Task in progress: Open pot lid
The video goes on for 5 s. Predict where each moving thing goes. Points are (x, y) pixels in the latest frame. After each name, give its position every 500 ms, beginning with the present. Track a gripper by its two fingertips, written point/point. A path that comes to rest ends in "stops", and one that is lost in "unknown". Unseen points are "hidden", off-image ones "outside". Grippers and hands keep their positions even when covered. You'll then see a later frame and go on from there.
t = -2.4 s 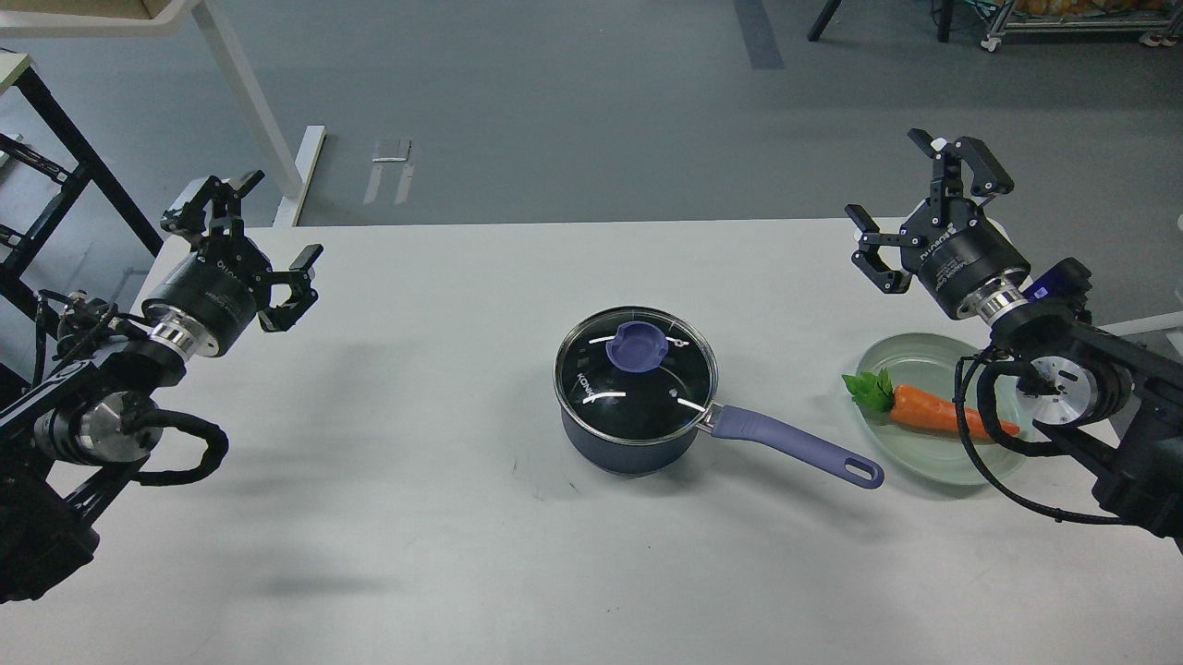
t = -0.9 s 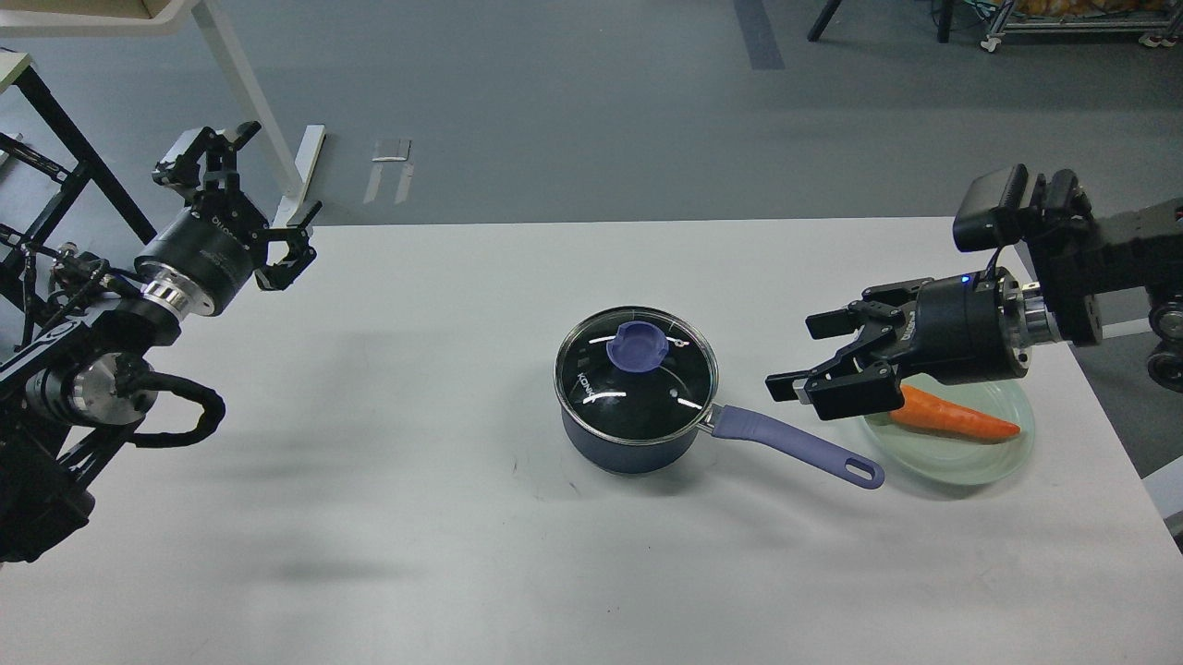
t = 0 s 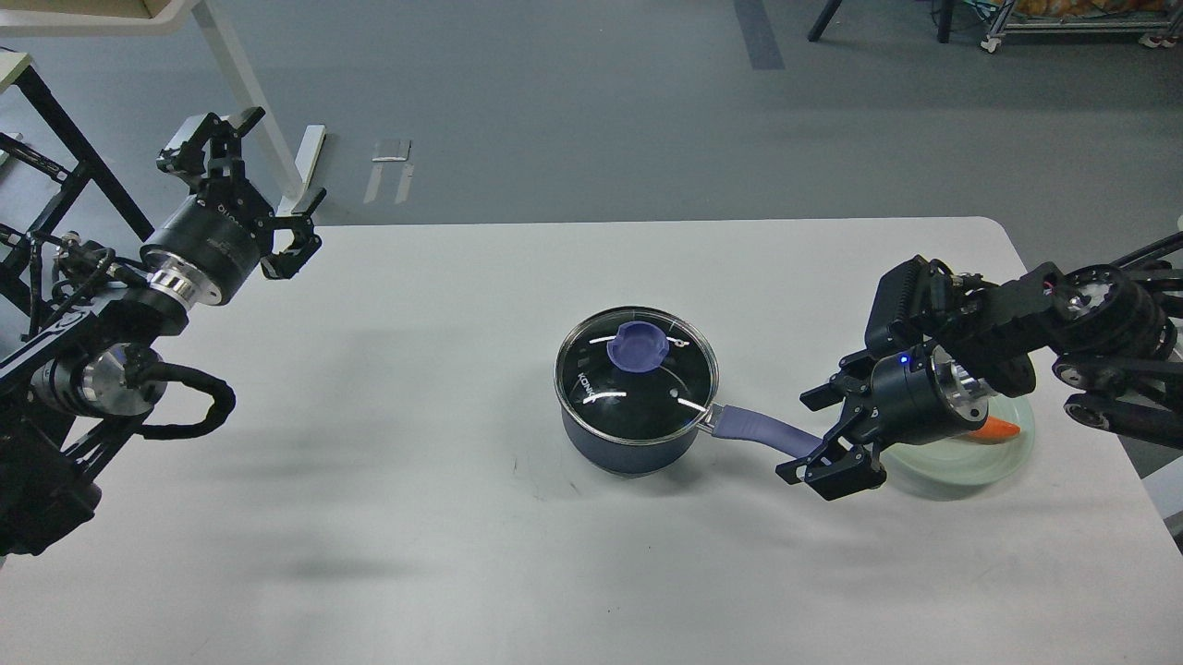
robot's left gripper: (253, 114)/(311, 186) (251, 113)/(310, 185) (256, 110)/(311, 183) (392, 52)/(392, 109) (593, 264)/(549, 214) (654, 375)/(630, 300) (658, 386)/(633, 313) (667, 385)/(645, 324) (669, 369)/(658, 338) (675, 363)/(664, 331) (674, 384)/(651, 313)
robot's right gripper: (785, 470)/(807, 406) (782, 464)/(793, 433) stops

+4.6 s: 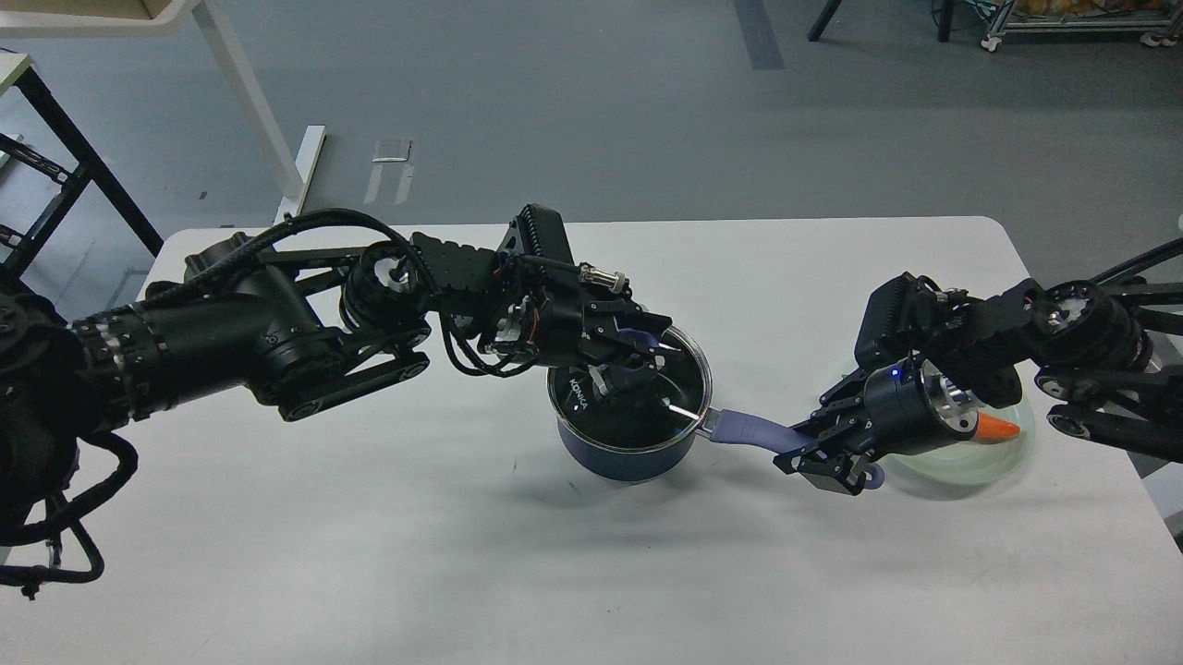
glass lid with blue knob: (628, 381) (630, 381) (632, 382) (632, 384) (567, 295) (390, 311) (335, 395) (328, 424) (324, 433) stops
robot's left gripper: (674, 370)/(657, 320) (671, 387)/(647, 316) (660, 391)/(643, 345) (656, 379)/(648, 355) (618, 276)/(608, 250) (396, 284)/(380, 263) (347, 394)/(330, 373) (340, 409)/(323, 387) (334, 433)/(301, 389) (334, 439)/(293, 384) (328, 226)/(281, 235)

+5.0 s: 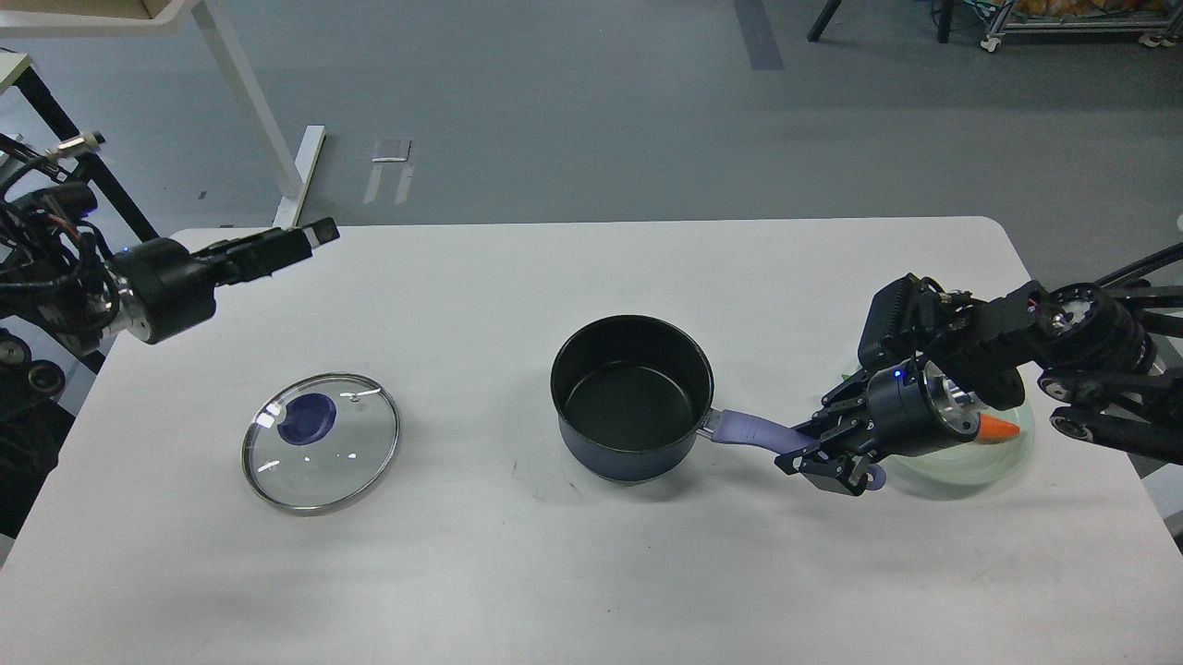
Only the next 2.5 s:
robot's left gripper: (325, 217)/(280, 231) (211, 102)/(247, 175) (232, 126)/(272, 199) (251, 135)/(291, 207) (299, 170)/(340, 240) unknown
robot's right gripper: (784, 462)/(792, 440) (783, 474)/(801, 425) (782, 436)/(812, 376) (797, 74)/(824, 109) (921, 2)/(872, 89) unknown

